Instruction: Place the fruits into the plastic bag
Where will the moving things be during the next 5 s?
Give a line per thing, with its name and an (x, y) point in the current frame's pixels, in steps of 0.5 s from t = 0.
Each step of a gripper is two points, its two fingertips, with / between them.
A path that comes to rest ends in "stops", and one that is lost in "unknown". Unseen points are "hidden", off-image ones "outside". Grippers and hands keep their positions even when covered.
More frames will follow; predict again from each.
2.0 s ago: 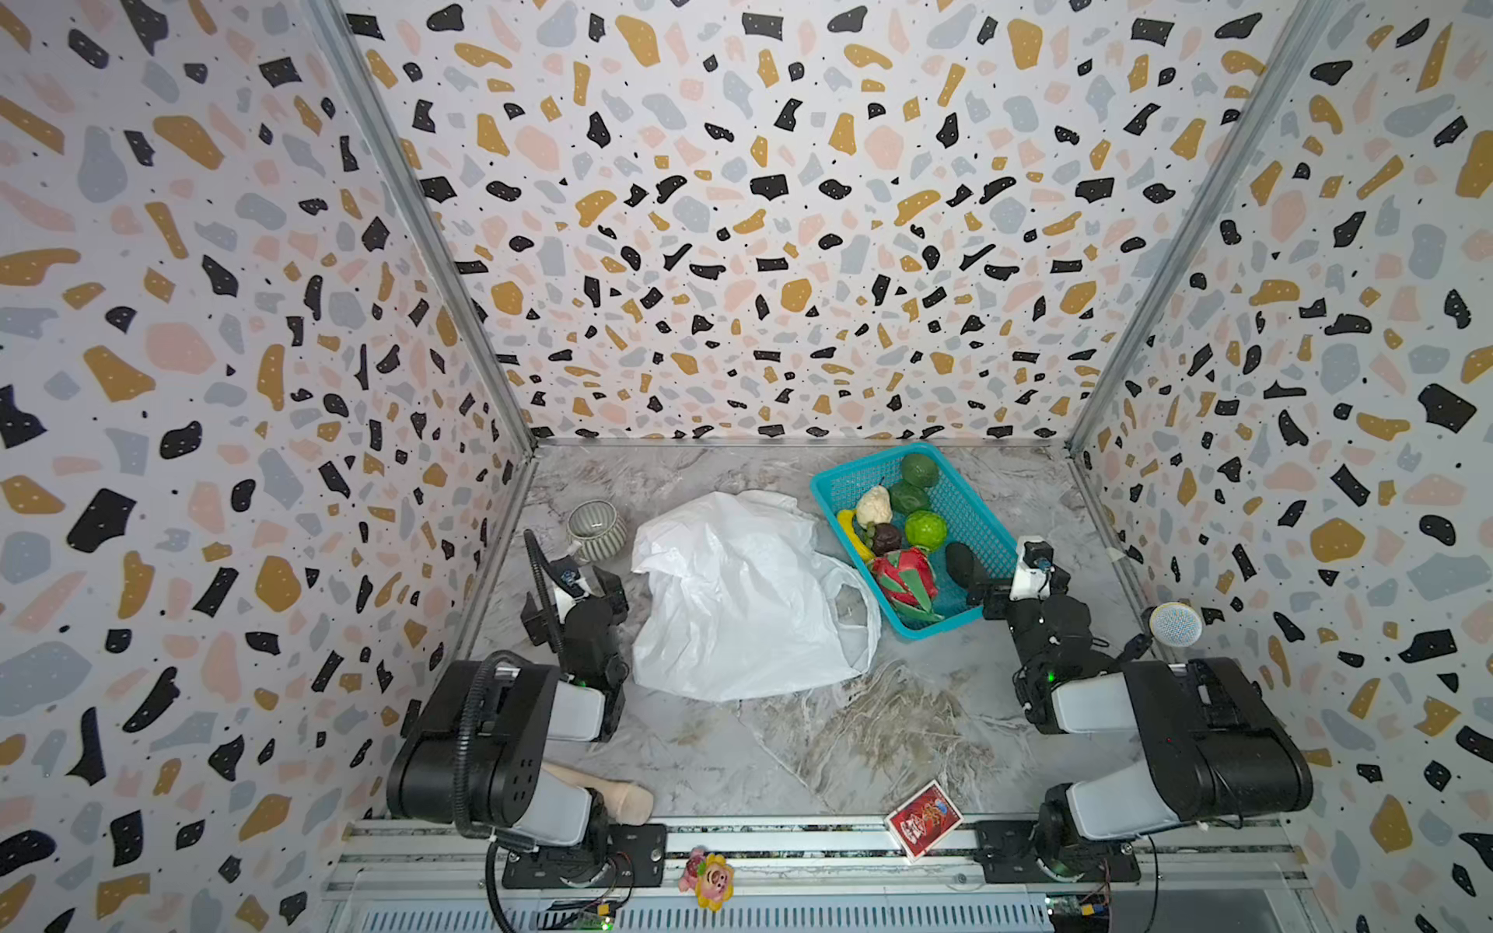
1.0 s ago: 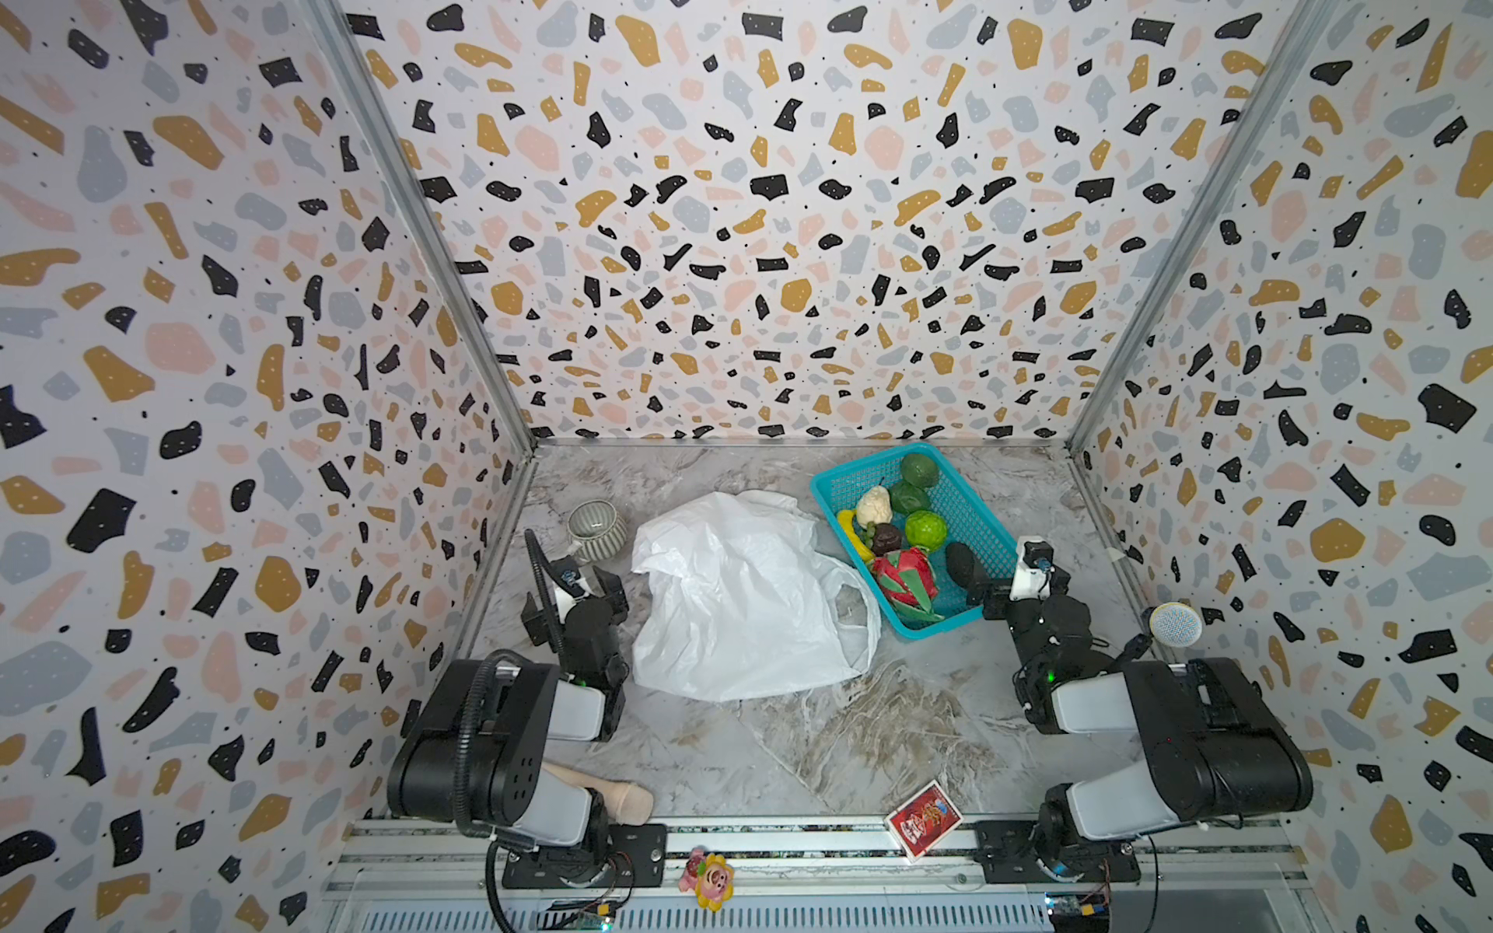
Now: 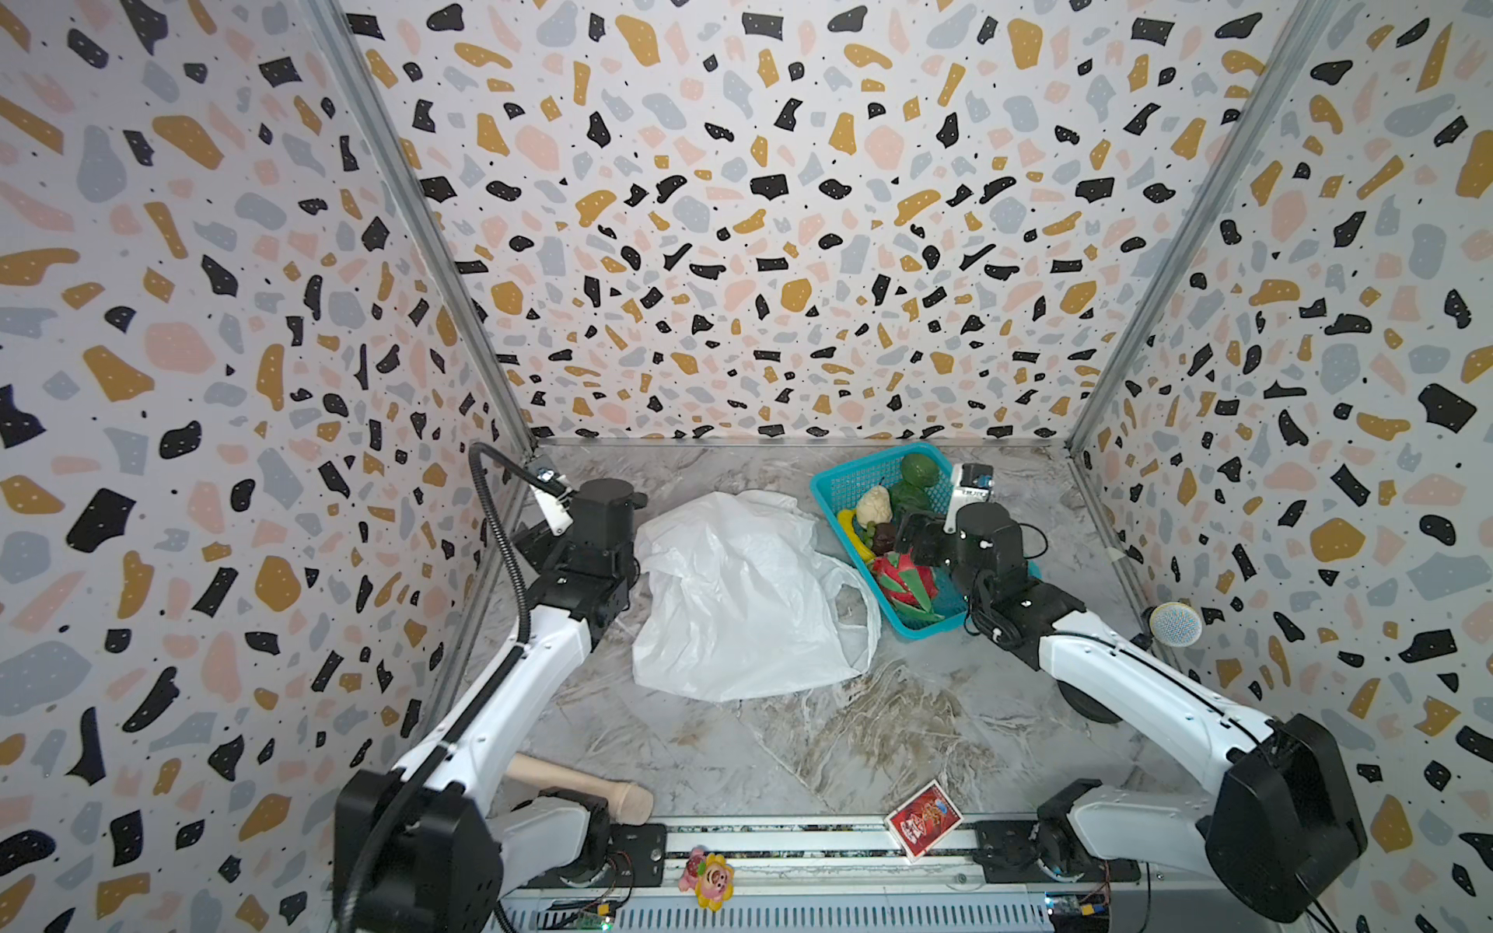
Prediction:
red dragon fruit: (907, 581) (907, 581) (907, 581) (907, 581) (907, 581) (907, 581) (907, 581) (905, 581) (914, 583) (901, 561) (829, 586)
robot's left gripper: (529, 522)/(589, 486) (760, 541)/(819, 548) (782, 560)/(829, 573) (803, 578)/(806, 579) (782, 540)/(782, 540) (753, 528)/(753, 528) stops
robot's right gripper: (902, 507)/(953, 515) (933, 519)/(980, 535) (922, 529)/(966, 543) (918, 530)/(962, 544) (915, 522)/(958, 535) (882, 523)/(924, 531) (882, 554)/(931, 566) (875, 567)/(927, 573) (890, 564)/(936, 576) (882, 540)/(919, 551) (804, 584)/(836, 578)

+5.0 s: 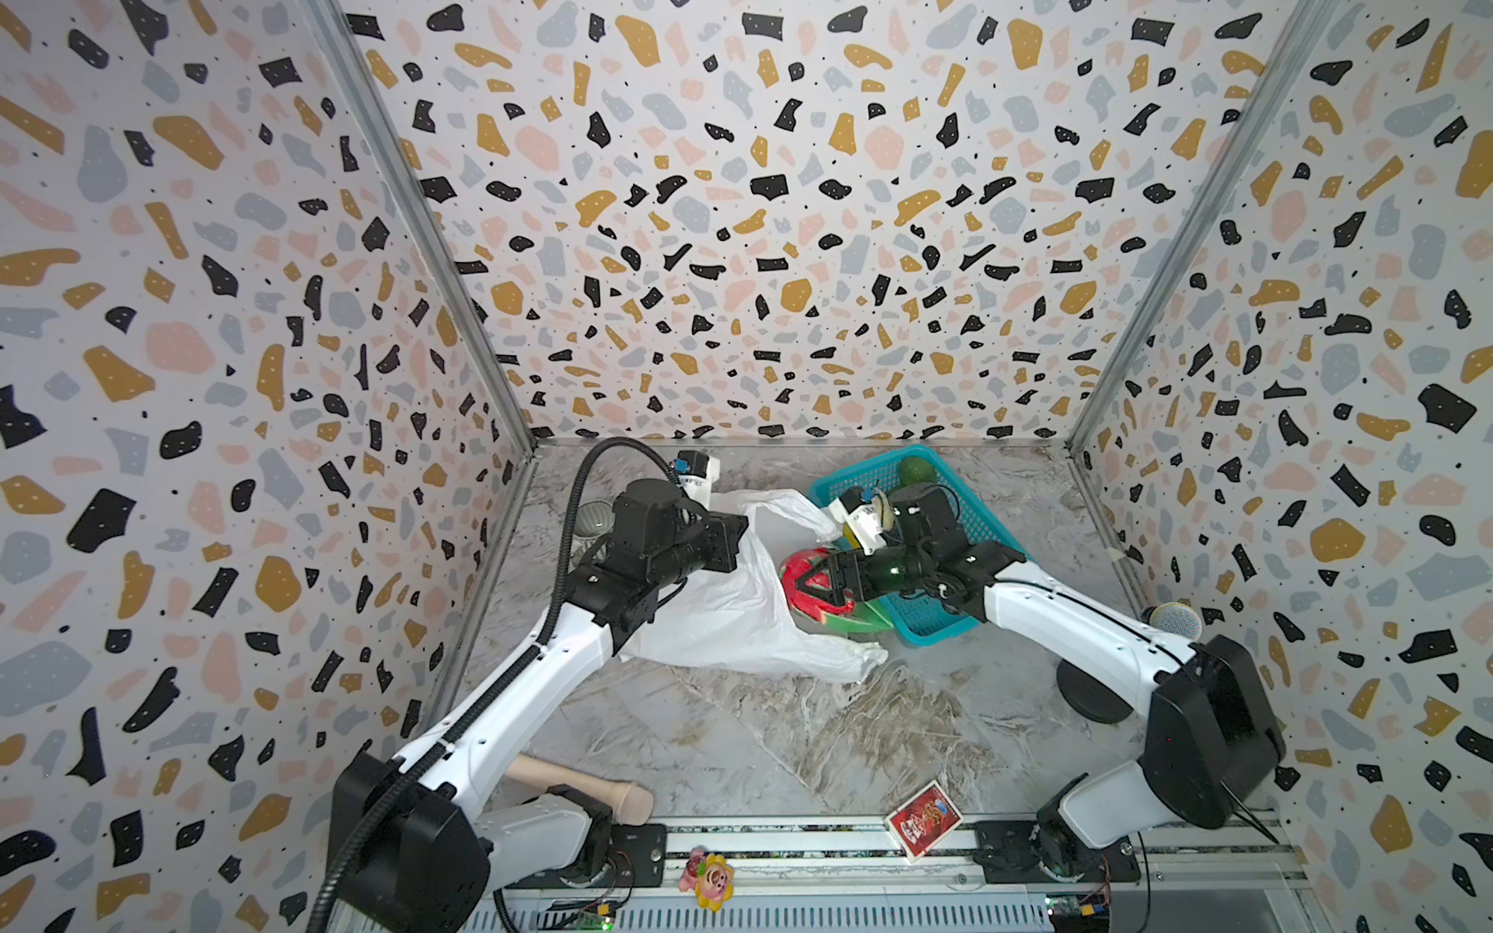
white plastic bag: (739, 592) (735, 612) (735, 617) (740, 626) (732, 644) stops
red dragon fruit: (824, 588) (793, 597) hidden hidden hidden hidden hidden hidden hidden hidden hidden
robot's left gripper: (747, 521)/(747, 521) (755, 537)/(755, 537) (744, 541)/(744, 541) (715, 550)/(716, 550) (715, 537)/(756, 540) (739, 541)/(789, 545) (739, 550)/(791, 553) (764, 577)/(815, 581) (768, 581)/(818, 585) (755, 549)/(810, 553) (755, 478)/(808, 499)
robot's right gripper: (799, 583)/(830, 576) (733, 599)/(765, 590) (741, 588)/(773, 575) (793, 568)/(832, 555) (837, 568)/(890, 563) (863, 522)/(900, 521) (815, 625)/(820, 622) (809, 644)/(810, 642) (817, 638)/(817, 637) (799, 632)/(820, 607) (893, 531)/(926, 516)

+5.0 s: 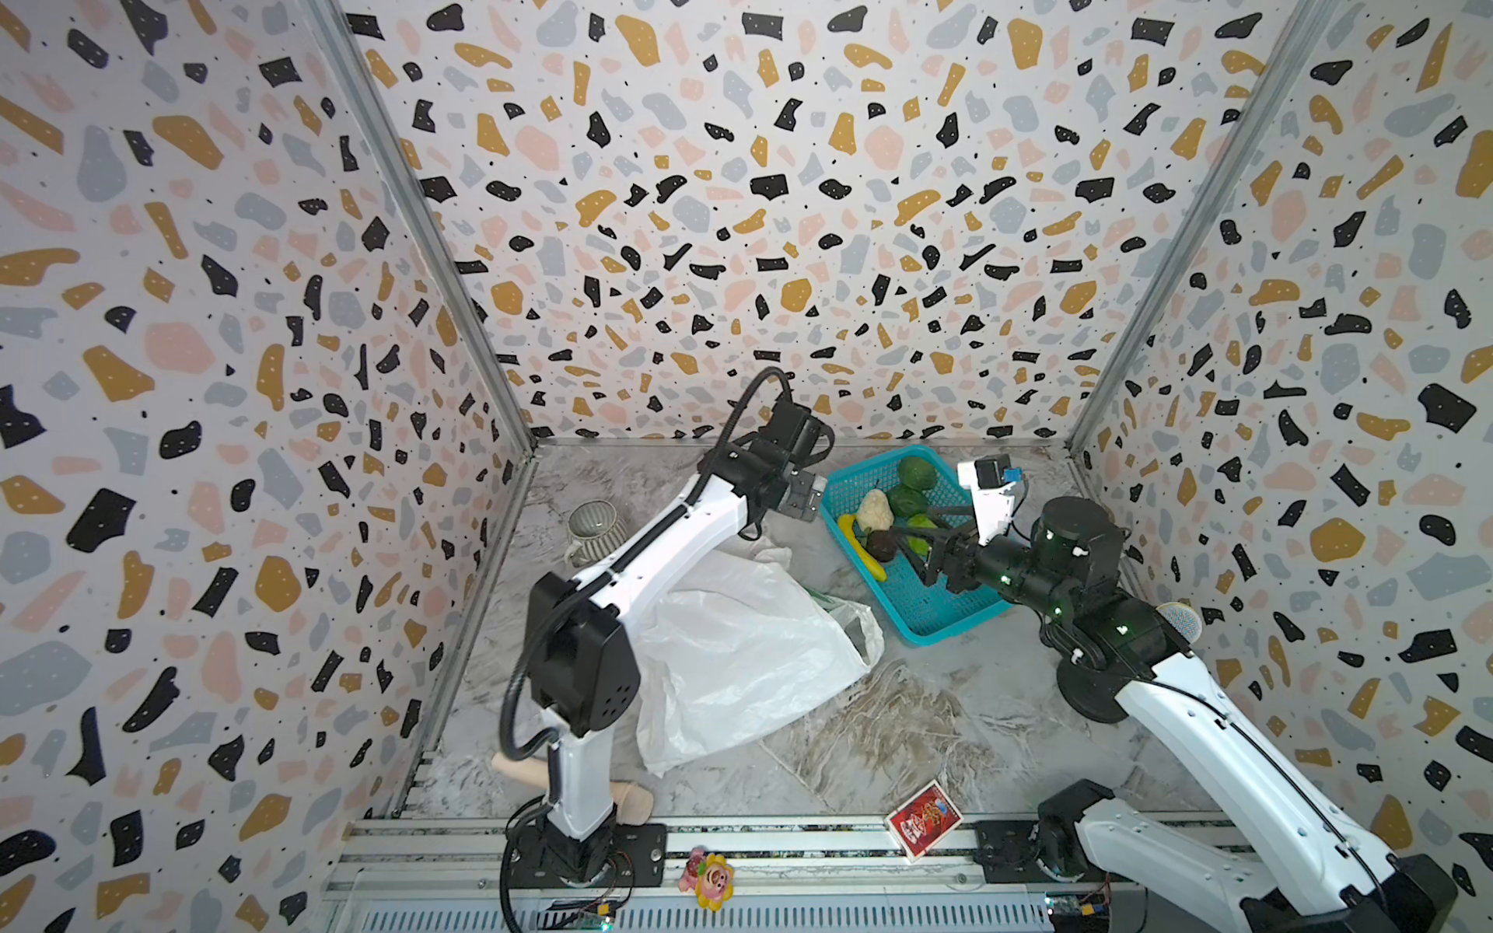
white plastic bag: (737, 651) (734, 651) (732, 651) (729, 649) (726, 646) (727, 637) (737, 589) (753, 575) (771, 579) stops
robot's left gripper: (753, 474)/(808, 493) (741, 532)/(780, 556) (761, 540)/(761, 540) (760, 479)/(760, 479) (748, 499)/(749, 499) (738, 504)/(738, 504) (713, 430)/(713, 430) (724, 387)/(724, 387) (715, 470)/(715, 470) (662, 487)/(662, 487) (647, 502)/(647, 502)
robot's right gripper: (890, 532)/(923, 516) (902, 531)/(936, 520) (901, 532)/(936, 522) (868, 569)/(902, 560) (833, 614)/(864, 608) (827, 593)/(827, 593) (819, 494)/(819, 494) (864, 522)/(864, 522) (944, 505)/(978, 522) (934, 492)/(959, 507) (983, 448)/(1017, 456)

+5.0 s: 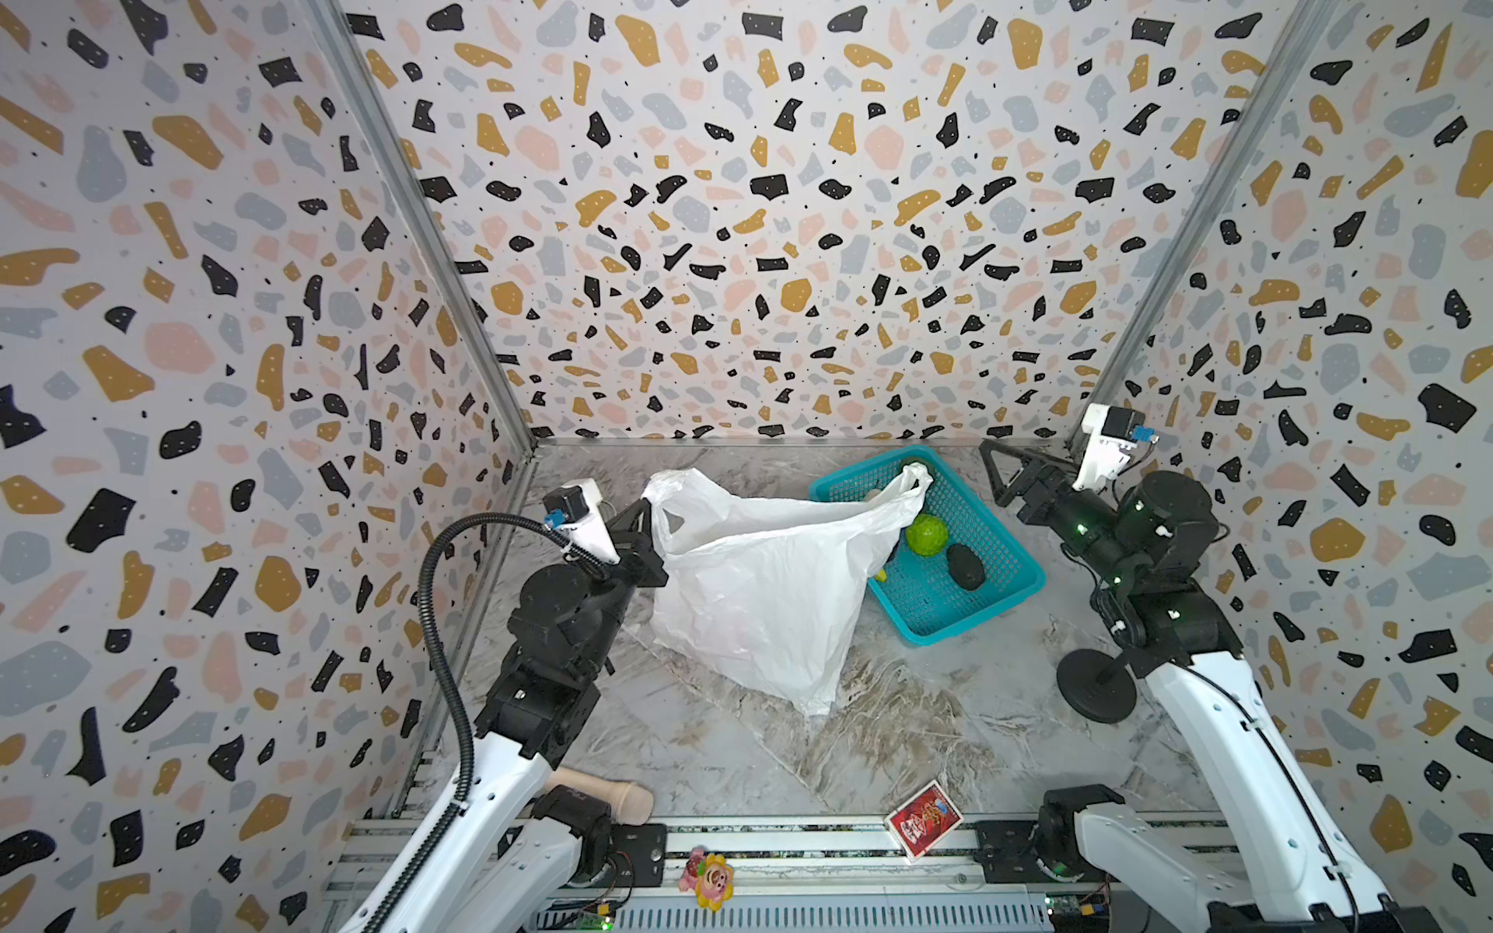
bright green round fruit: (926, 534) (925, 534) (924, 534) (921, 536) (918, 508) (888, 428) (791, 515) hidden hidden hidden hidden
robot's right gripper: (985, 444)/(1019, 454) (942, 481)/(977, 504) (912, 505)/(948, 523) (904, 527)/(924, 531) (914, 514)/(936, 519) (894, 415)/(918, 415) (735, 496)/(753, 479) (762, 629)/(777, 612) (773, 594)/(802, 569) (818, 460)/(853, 437) (935, 488)/(974, 506)

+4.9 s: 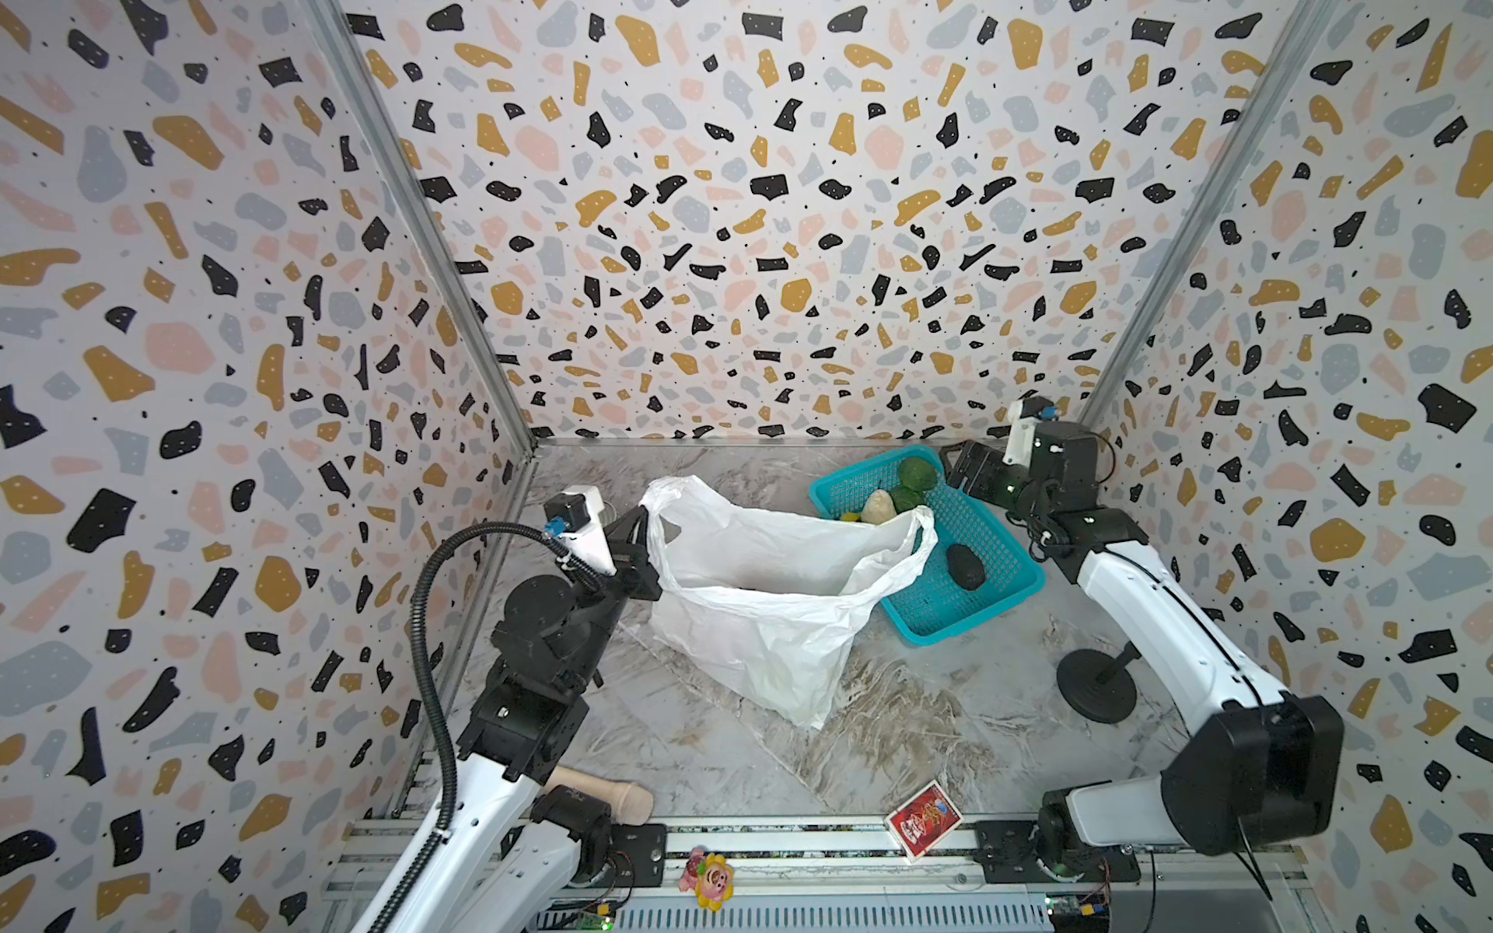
black avocado: (966, 564) (966, 564) (949, 547) (926, 485) hidden hidden hidden hidden hidden hidden hidden
robot's right gripper: (939, 451)/(978, 467) (941, 538)/(982, 556) (940, 555)/(961, 562) (887, 450)/(909, 448) (779, 567)/(796, 556) (803, 522)/(841, 509) (908, 437)/(949, 447) (862, 532)/(894, 540) (879, 550)/(890, 554) (882, 535)/(913, 544) (887, 566)/(896, 569)

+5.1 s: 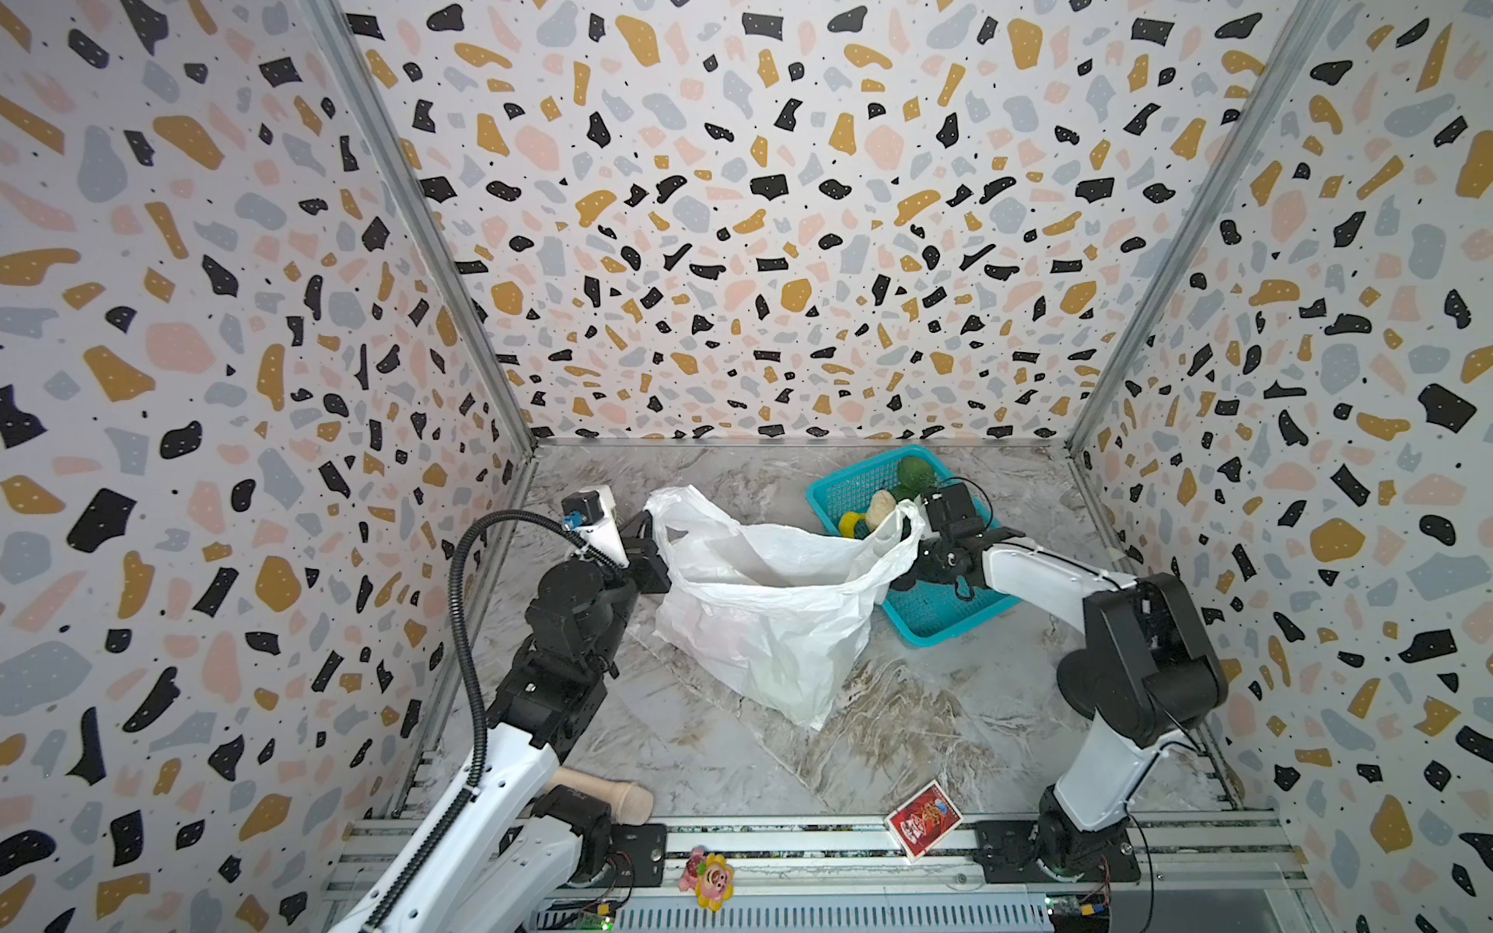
dark purple fruit: (900, 576) (849, 588) (797, 599) hidden hidden hidden hidden hidden hidden hidden hidden
pale cream pear: (880, 511) (880, 511) (880, 511) hidden (880, 511) (882, 515) hidden hidden (914, 427) (772, 562) (770, 618)
robot's right gripper: (894, 558)/(905, 561) (876, 451)/(888, 448) (770, 597)/(782, 586) (790, 569)/(820, 549) (907, 432)/(945, 433) (873, 494)/(911, 505) (857, 506)/(891, 515) (863, 519)/(884, 524) (888, 444)/(910, 439) (762, 587)/(777, 565) (768, 648)/(782, 625)

